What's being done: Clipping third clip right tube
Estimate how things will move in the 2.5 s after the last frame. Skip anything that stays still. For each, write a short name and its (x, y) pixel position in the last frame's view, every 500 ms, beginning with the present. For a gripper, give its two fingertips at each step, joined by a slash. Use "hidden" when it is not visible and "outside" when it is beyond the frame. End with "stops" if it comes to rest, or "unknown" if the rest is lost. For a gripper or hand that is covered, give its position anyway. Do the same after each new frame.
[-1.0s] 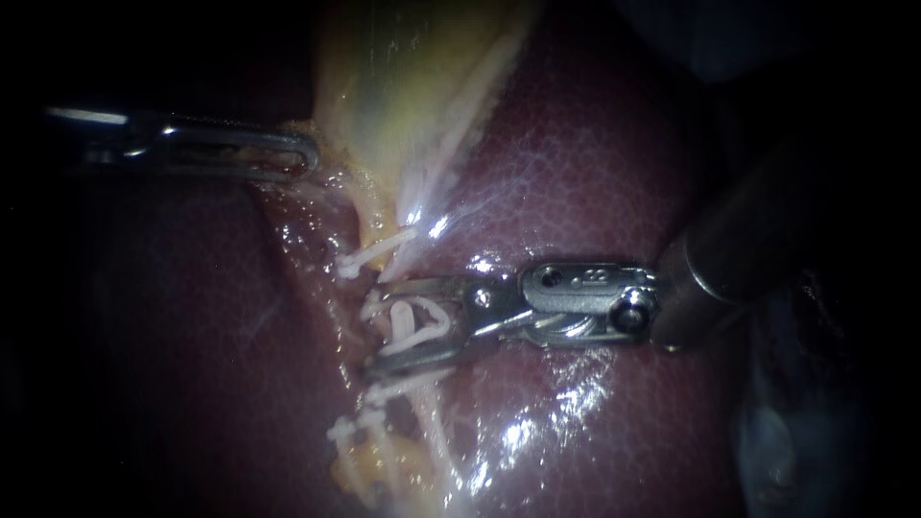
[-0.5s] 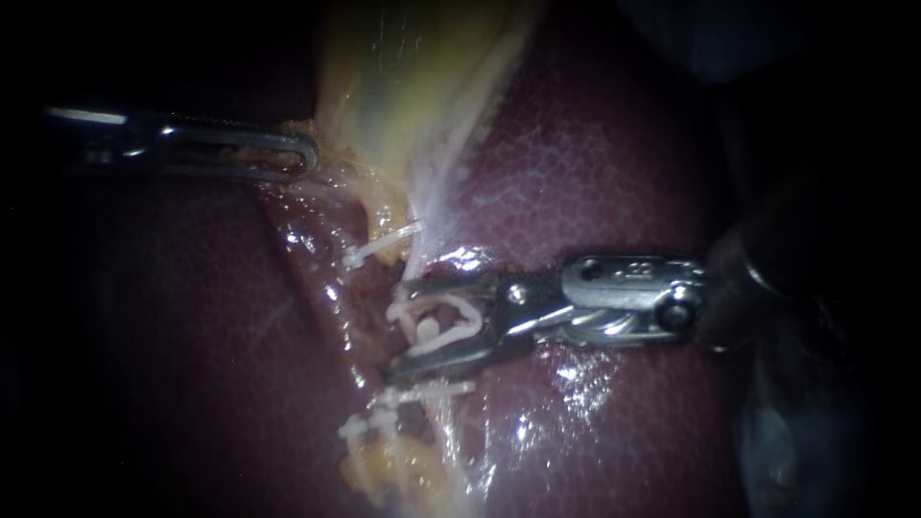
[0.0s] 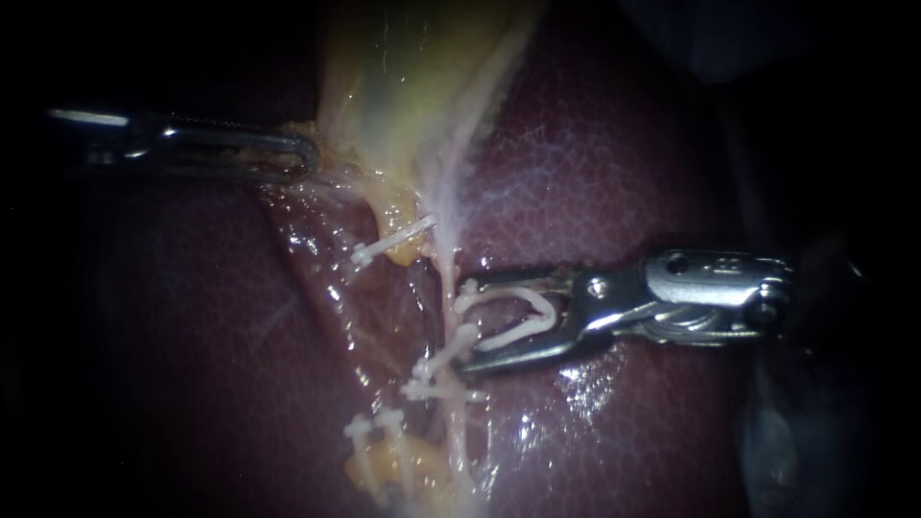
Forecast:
white surgical clip: (505, 317) (532, 305) (481, 314) (467, 301) (453, 289) (439, 276)
right gripper: (460, 282)/(458, 368) (492, 270)/(488, 351) (445, 283)/(437, 354) (424, 273)/(421, 338) (403, 263)/(405, 322) (383, 253)/(389, 307)

